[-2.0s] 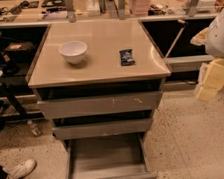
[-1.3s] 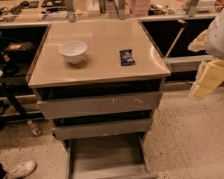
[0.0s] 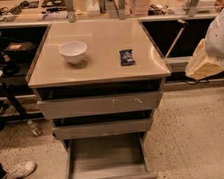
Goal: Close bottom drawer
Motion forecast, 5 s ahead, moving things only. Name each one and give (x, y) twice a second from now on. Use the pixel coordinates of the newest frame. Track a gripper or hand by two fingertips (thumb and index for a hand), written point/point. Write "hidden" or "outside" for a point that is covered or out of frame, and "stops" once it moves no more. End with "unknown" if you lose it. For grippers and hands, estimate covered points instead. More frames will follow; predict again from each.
robot gripper with yellow fingers: (185, 71)/(188, 76) (187, 79)/(189, 83) (188, 104)/(191, 109) (182, 131)/(185, 136) (180, 143)/(182, 148) (172, 170)/(174, 174) outside outside outside outside outside

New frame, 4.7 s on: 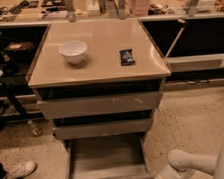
gray drawer: (108, 159) (108, 159) (108, 159) (108, 159) (108, 159) (108, 159) (107, 158) (106, 156) (106, 154) (106, 152) (105, 149)
black VR controller: hidden hidden (0, 159) (2, 155) (4, 149) (5, 143) (7, 139) hidden hidden hidden hidden
robot gripper with yellow fingers: outside outside outside outside outside outside outside (135, 173)/(135, 176) (132, 169)/(132, 172) (131, 166)/(131, 169) (130, 159)/(130, 162)
human hand: outside outside (0, 160)/(5, 156) (2, 156)/(11, 152) (4, 148)/(13, 145) (7, 140)/(16, 139) (10, 137)/(20, 135) outside outside (0, 130)/(3, 127) (1, 127)/(6, 124)

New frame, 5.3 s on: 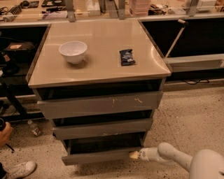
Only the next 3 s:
gray drawer: (105, 146) (105, 144) (105, 142) (105, 142) (104, 140) stops
black VR controller: (1, 125) (2, 123) (2, 121) (3, 116) (4, 114) hidden hidden
robot gripper with yellow fingers: (130, 153)/(130, 157) (128, 151)/(128, 154) (127, 149)/(127, 152) (126, 147)/(126, 150) (125, 144)/(125, 147) (124, 143)/(124, 146) (127, 146)/(127, 150)
human hand: (1, 125)/(8, 122) (1, 123)/(9, 120) (2, 121)/(11, 118) (3, 116)/(13, 113) (4, 113)/(14, 111) outside outside

